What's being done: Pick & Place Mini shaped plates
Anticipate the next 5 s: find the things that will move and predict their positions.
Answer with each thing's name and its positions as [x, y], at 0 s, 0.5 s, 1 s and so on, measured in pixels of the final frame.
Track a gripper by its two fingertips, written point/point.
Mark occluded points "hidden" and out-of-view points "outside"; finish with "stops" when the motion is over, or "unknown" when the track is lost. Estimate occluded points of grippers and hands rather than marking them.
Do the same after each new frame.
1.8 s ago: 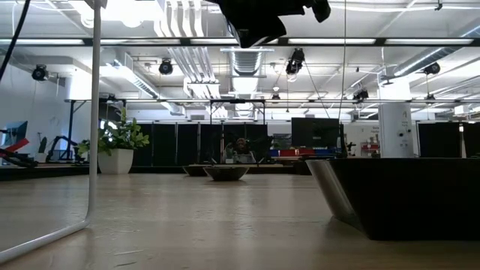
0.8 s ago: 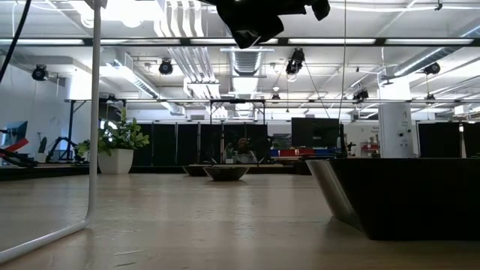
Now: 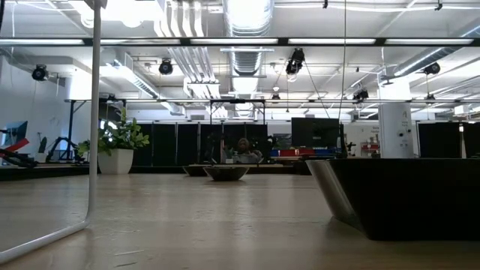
robot's left gripper: outside outside outside outside outside outside outside outside [187, 68]/[191, 63] [197, 124]/[203, 120] [188, 142]/[194, 138]

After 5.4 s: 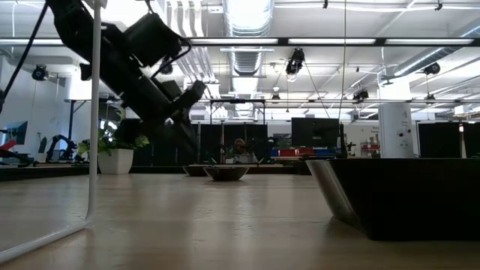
shallow black mini dish: [226, 173] [226, 173] [228, 173] [229, 172] [231, 168] [204, 129] [170, 82] [117, 42] [66, 21] [40, 17] [32, 12]
robot's left gripper: [190, 148]/[197, 144] [197, 165]/[203, 161] [200, 170]/[206, 166] [204, 168]/[210, 164] [207, 164]/[207, 164] [203, 120]/[203, 120] [159, 75]/[159, 75] [114, 53]/[114, 53] outside outside outside

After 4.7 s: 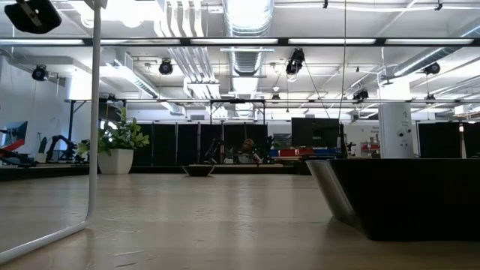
robot's right gripper: outside outside outside outside outside outside outside outside [325, 11]/[328, 20] [362, 81]/[369, 84] [397, 118]/[408, 120]

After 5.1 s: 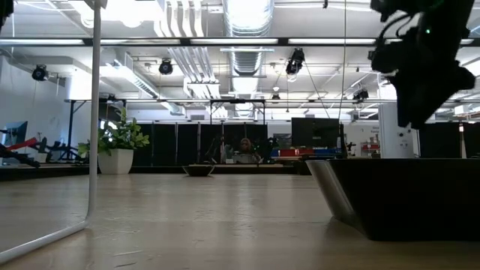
square black mini dish: hidden hidden hidden hidden hidden hidden [357, 108] [324, 77] [301, 57] [293, 65] [268, 82]
robot's left gripper: outside outside outside outside outside outside outside outside outside [187, 5]/[187, 5] [217, 44]/[216, 49]
robot's right gripper: [404, 127]/[416, 128] [427, 159]/[444, 161] [427, 173]/[444, 176] [435, 179]/[449, 181] [442, 180]/[443, 180] [412, 153]/[412, 153] [352, 97]/[352, 97] [315, 62]/[315, 62] [306, 51]/[306, 51] [301, 63]/[301, 63] [279, 80]/[279, 80]

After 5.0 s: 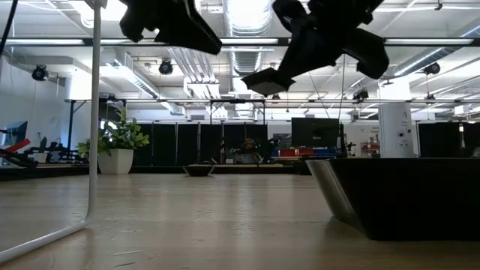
square black mini dish: [268, 82] [239, 86] [237, 78] [234, 77] [232, 77] [216, 72] [171, 45] hidden hidden hidden hidden
robot's left gripper: [217, 44]/[216, 49] [221, 63]/[218, 70] [223, 72]/[219, 78] [221, 75]/[221, 76] [221, 75]/[221, 75] [211, 72]/[211, 72] [165, 41]/[165, 41] outside outside outside outside
robot's right gripper: [279, 80]/[279, 80] [250, 83]/[250, 83] [247, 74]/[247, 74] [247, 74]/[247, 74] [247, 74]/[247, 73] [253, 68]/[245, 61] [259, 21]/[254, 19] outside outside outside outside

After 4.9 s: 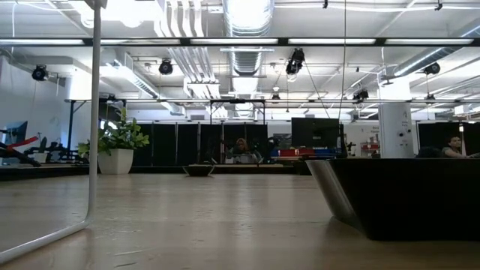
robot's right gripper: outside outside outside outside outside outside [296, 1]/[294, 5] [341, 49]/[336, 54] [370, 79]/[362, 83] [369, 77]/[356, 86] [364, 125]/[349, 133]

